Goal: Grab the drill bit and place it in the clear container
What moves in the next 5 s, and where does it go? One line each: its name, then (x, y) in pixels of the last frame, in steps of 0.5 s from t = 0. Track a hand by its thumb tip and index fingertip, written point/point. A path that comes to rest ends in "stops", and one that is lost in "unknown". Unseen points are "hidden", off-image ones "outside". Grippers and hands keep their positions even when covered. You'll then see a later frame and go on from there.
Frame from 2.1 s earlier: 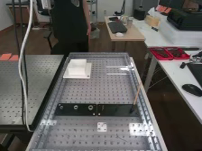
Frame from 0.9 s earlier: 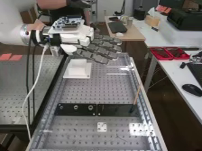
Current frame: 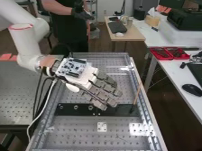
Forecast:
white and grey robot hand: (106, 84)/(116, 87) (108, 93)/(116, 93) (113, 99)/(120, 98) (117, 105)/(123, 104) (117, 105)/(123, 103) (117, 105)/(122, 103) (117, 105)/(121, 104) (117, 105)/(122, 103) (117, 105)/(122, 103) (118, 104)/(122, 103) (118, 103)/(122, 101)
human hand in black glove on the left: (89, 15)/(93, 17) (92, 19)/(96, 21) (94, 23)/(99, 24) (95, 24)/(100, 25) (95, 24)/(99, 26) (95, 24)/(99, 26) (95, 24)/(99, 26) (95, 24)/(100, 26) (95, 24)/(99, 26) (96, 24)/(99, 25) (96, 22)/(100, 23)

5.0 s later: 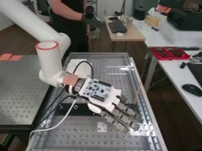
white and grey robot hand: (118, 103)/(122, 101) (119, 95)/(124, 94) (119, 73)/(124, 71) (117, 42)/(122, 40) (118, 46)/(123, 44) (118, 50)/(124, 48) (117, 55)/(125, 53) (116, 60)/(127, 58) (110, 48)/(122, 46) (104, 35)/(117, 34) (100, 30)/(113, 29)
human hand in black glove on the left: (96, 22)/(100, 23) (97, 15)/(102, 16) (96, 4)/(101, 4) (96, 4)/(101, 5) (96, 12)/(101, 12) (95, 11)/(101, 12) (95, 11)/(101, 12) (94, 10)/(101, 11) outside outside outside

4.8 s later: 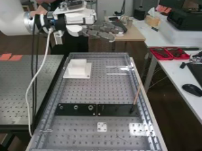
white and grey robot hand: (100, 28)/(114, 26) (99, 32)/(111, 31) (98, 33)/(109, 33) (98, 32)/(109, 32) (98, 31)/(110, 31) (98, 27)/(111, 27) (98, 22)/(113, 21) (98, 20)/(113, 19) (100, 21)/(115, 20) (102, 22)/(117, 21) (102, 20)/(119, 19)
bare human hand on the right: outside outside outside outside outside outside outside outside (114, 31)/(120, 32) (113, 31)/(119, 33) (110, 28)/(117, 29)

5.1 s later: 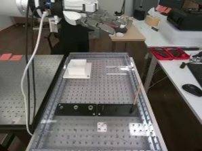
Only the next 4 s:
white and grey robot hand: (102, 19)/(119, 19) (103, 19)/(127, 19) (104, 19)/(131, 19) stops
bare human hand on the right: (109, 27)/(117, 28) outside outside outside outside (100, 32)/(105, 32) (94, 36)/(98, 38) stops

